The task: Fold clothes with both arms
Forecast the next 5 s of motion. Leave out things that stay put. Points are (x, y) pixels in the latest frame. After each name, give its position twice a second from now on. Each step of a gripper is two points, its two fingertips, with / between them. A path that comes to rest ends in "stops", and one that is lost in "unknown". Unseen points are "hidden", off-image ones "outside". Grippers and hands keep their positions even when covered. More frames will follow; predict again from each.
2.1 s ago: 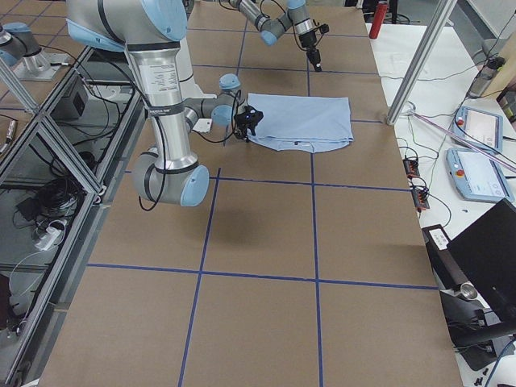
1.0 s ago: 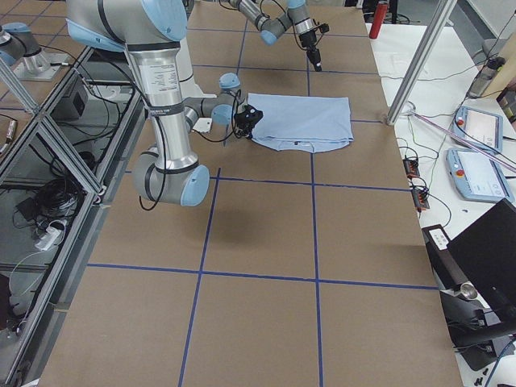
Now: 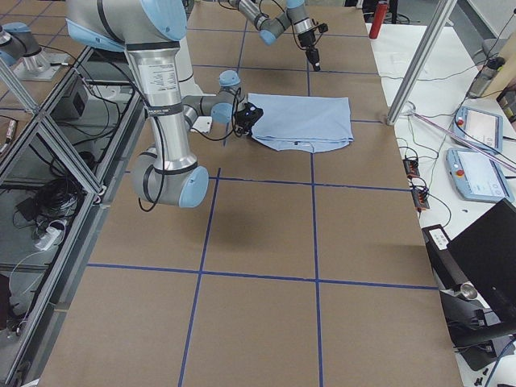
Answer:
light blue shirt: (300, 123) (298, 123) (298, 124) (298, 124) (297, 124) (289, 122) (282, 120) (284, 119) (285, 119) (287, 118) (291, 117)
robot's left gripper: (316, 71)/(318, 71) (302, 73)/(304, 72) (268, 86)/(271, 87) (250, 93)/(254, 96) (245, 96)/(248, 98) (246, 95)/(246, 96) (233, 82)/(233, 82) (237, 66)/(237, 66) (271, 67)/(271, 67) (288, 73)/(288, 73) (318, 83)/(318, 83)
robot's right gripper: (250, 135)/(250, 135) (247, 134)/(247, 134) (246, 134)/(246, 134) (246, 134)/(246, 134) (246, 134)/(246, 134) (246, 134)/(246, 134) (233, 129)/(233, 129) (238, 114)/(238, 114) (278, 115)/(278, 115) (294, 120)/(294, 120) (315, 129)/(314, 131)

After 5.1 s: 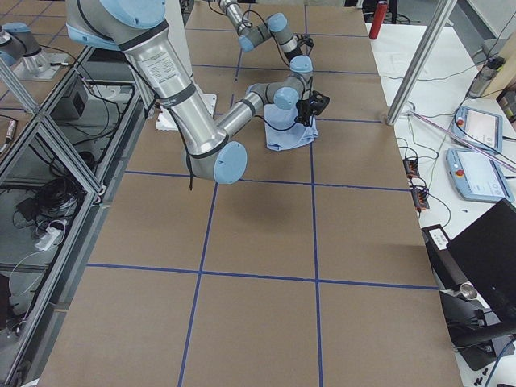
robot's left gripper: (321, 83)/(321, 84) (324, 74)/(327, 81) (323, 43)/(321, 50) outside/(314, 6) outside outside (287, 6)/(286, 13) (284, 3)/(282, 10) outside/(283, 1) stops
robot's right gripper: (319, 130)/(318, 133) (335, 135)/(331, 150) (338, 158)/(335, 177) (332, 204)/(334, 227) (295, 228)/(297, 254) (282, 232)/(282, 259) stops

